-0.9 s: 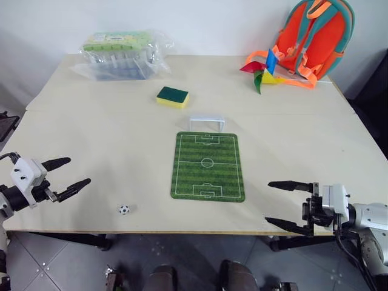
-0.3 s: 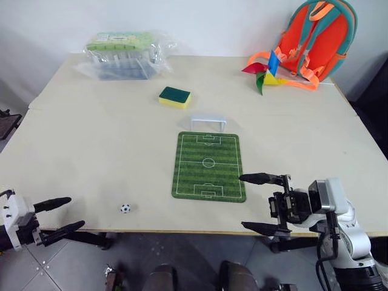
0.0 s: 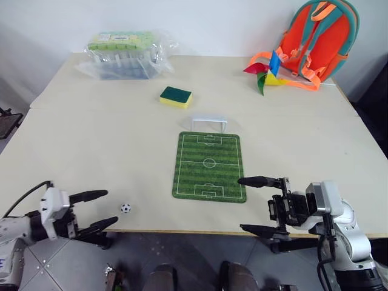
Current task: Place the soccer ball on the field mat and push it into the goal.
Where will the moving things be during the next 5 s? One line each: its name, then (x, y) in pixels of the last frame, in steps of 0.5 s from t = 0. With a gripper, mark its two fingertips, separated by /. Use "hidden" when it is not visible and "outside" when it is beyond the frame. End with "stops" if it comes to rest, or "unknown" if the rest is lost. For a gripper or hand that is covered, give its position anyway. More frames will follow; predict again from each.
small black-and-white soccer ball: (125, 209) (125, 209) (170, 177) (208, 181) (214, 188) (212, 191) (213, 193) (214, 193) (213, 183) (209, 167) (206, 150)
left gripper: (108, 192)/(118, 219) (130, 193)/(136, 212) (176, 170)/(179, 183) (214, 177)/(214, 188) (220, 184)/(220, 195) (211, 184)/(211, 201) (196, 183)/(196, 205) (207, 209)/(207, 218) (200, 199)/(201, 205) (177, 178)/(179, 183) (154, 157)/(158, 161)
right gripper: (238, 181)/(240, 226) (238, 182)/(239, 224) (263, 177)/(260, 215) (285, 186)/(279, 222) (288, 184)/(280, 220) (284, 183)/(275, 218) (279, 183)/(272, 218) (286, 188)/(279, 224) (294, 184)/(284, 216) (303, 171)/(286, 197) (312, 157)/(288, 177)

